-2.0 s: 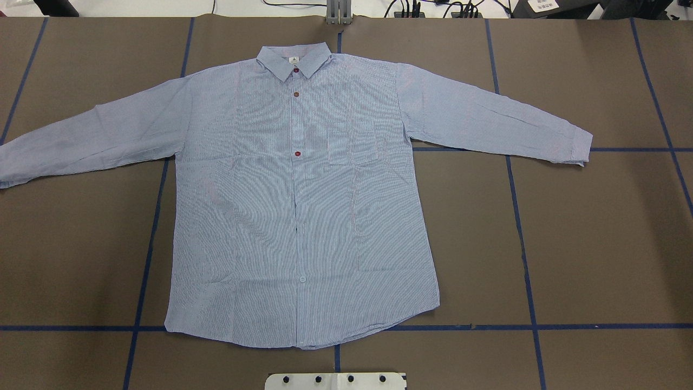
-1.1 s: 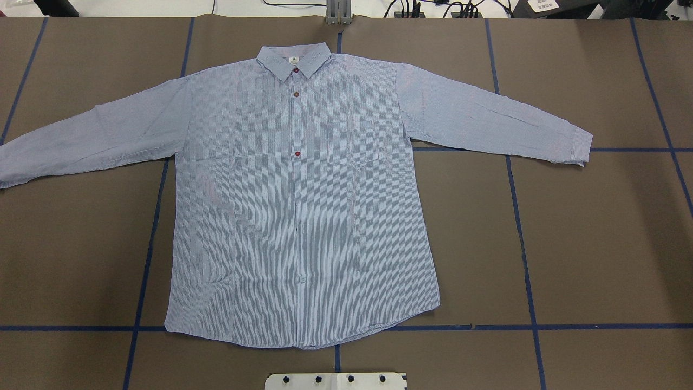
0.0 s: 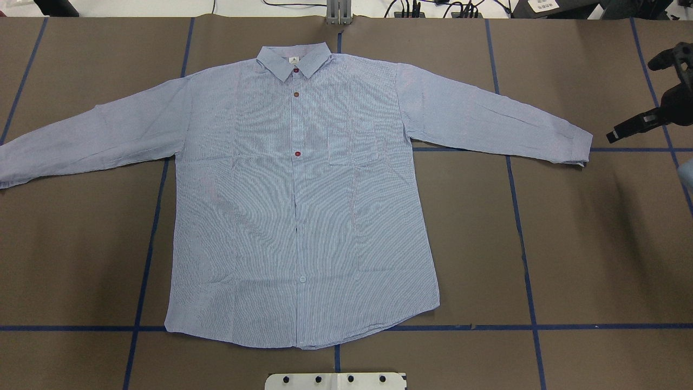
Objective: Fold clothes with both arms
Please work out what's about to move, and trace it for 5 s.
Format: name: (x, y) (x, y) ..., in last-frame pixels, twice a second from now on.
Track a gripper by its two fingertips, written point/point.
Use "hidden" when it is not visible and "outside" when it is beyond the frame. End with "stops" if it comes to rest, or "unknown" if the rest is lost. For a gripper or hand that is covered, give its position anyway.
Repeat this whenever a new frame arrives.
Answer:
robot's right gripper: (610, 139)/(641, 129) (571, 151)/(601, 143) (559, 158)/(589, 151) (557, 160)/(584, 154) (560, 159)/(588, 154) (565, 154)/(592, 150) (565, 156)/(590, 152) (566, 155)/(583, 153) (570, 142)/(571, 142) (544, 107)/(546, 106) (474, 53)/(476, 52)

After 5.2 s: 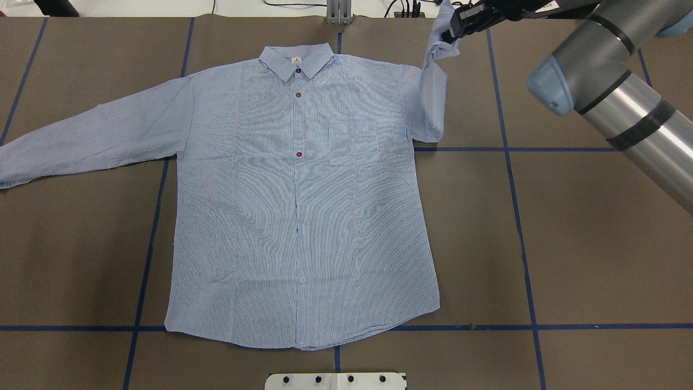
robot's right gripper: (441, 40)/(443, 40) (343, 45)/(345, 44) (304, 72)/(306, 71) (284, 92)/(285, 92) (265, 108)/(280, 100) (254, 113)/(291, 97) (268, 109)/(302, 94) (265, 118)/(302, 112) (249, 113)/(287, 113) (248, 98)/(288, 100) (271, 83)/(315, 87)

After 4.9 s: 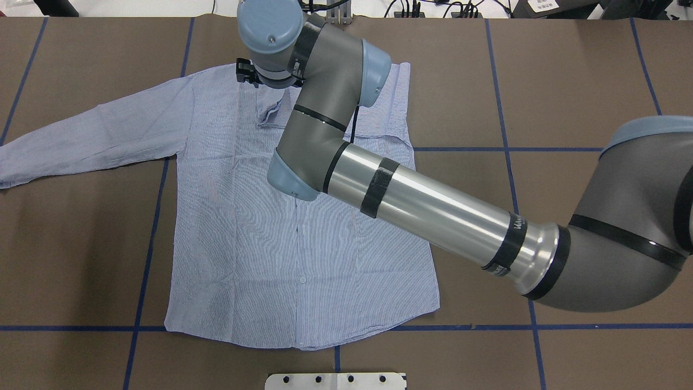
blue striped shirt: (272, 196) (272, 196) (272, 196) (272, 196) (272, 196) (272, 196) (272, 196) (272, 196) (274, 196) (283, 197) (292, 199)
robot's left gripper: outside outside outside outside/(7, 167) outside/(7, 170) outside/(3, 173) outside/(1, 173) outside (24, 143)/(24, 143) (64, 67)/(65, 67) (151, 30)/(152, 30)
robot's right gripper: (260, 84)/(303, 88) (332, 84)/(377, 85) (401, 86)/(448, 83) (409, 86)/(456, 82) (409, 85)/(456, 81) (408, 85)/(455, 81) (410, 84)/(457, 80) (413, 82)/(460, 78) (430, 87)/(476, 83) (463, 88)/(509, 86) (504, 89)/(550, 88)

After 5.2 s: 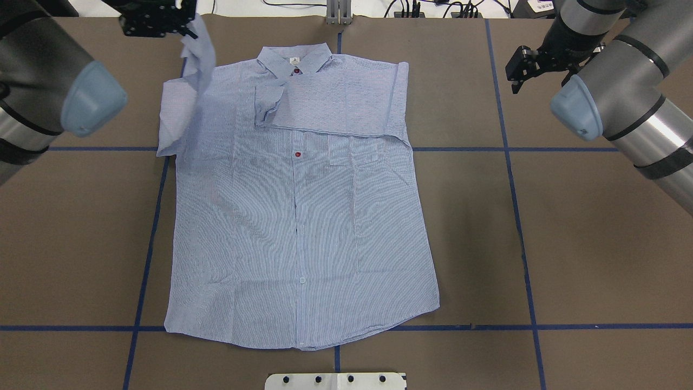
robot's left gripper: (198, 37)/(199, 36) (290, 50)/(291, 49) (317, 80)/(318, 80) (361, 148)/(361, 147) (375, 180)/(395, 169) (357, 165)/(393, 145) (307, 110)/(343, 91) (260, 76)/(292, 64) (226, 58)/(255, 50) (219, 70)/(246, 65) (222, 86)/(246, 83)
robot's right gripper: (515, 91)/(561, 89) (532, 98)/(578, 93) (534, 100)/(580, 95) (533, 100)/(578, 96) (528, 106)/(570, 103) (526, 111)/(567, 109) (519, 107)/(560, 106) (506, 105)/(548, 105) stops

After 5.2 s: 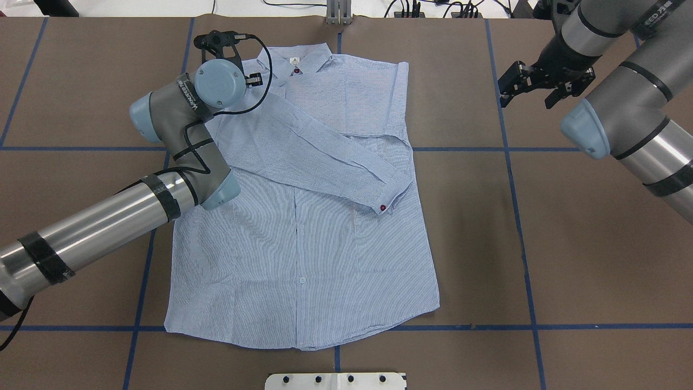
blue striped shirt: (301, 205) (301, 205) (301, 205) (301, 205) (301, 205) (301, 205) (300, 205) (294, 200) (289, 196) stops
robot's left gripper: (222, 87)/(245, 83) (225, 85)/(239, 83) (226, 84)/(240, 82) (228, 85)/(241, 83) (230, 88)/(243, 87) (235, 89)/(236, 89) (229, 83)/(229, 83) (203, 69)/(203, 69) (180, 72)/(180, 72) (176, 73)/(178, 73) (151, 63)/(184, 63)

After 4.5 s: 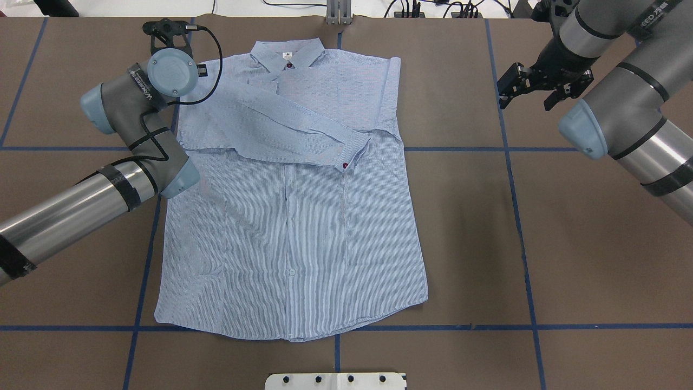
robot's left gripper: (177, 73)/(178, 73) (153, 64)/(184, 64) (143, 75)/(181, 75) (129, 134)/(169, 132) (92, 188)/(128, 181) (119, 225)/(152, 213) (138, 236)/(170, 223) (143, 234)/(175, 222) stops
robot's right gripper: (502, 106)/(543, 107) (501, 106)/(543, 107) (505, 107)/(547, 108) (510, 138)/(553, 141) (480, 201)/(524, 204) (445, 255)/(489, 255) (410, 273)/(452, 274) (406, 283)/(449, 284) (409, 291)/(443, 291) (413, 292)/(438, 293) (415, 294)/(432, 295)

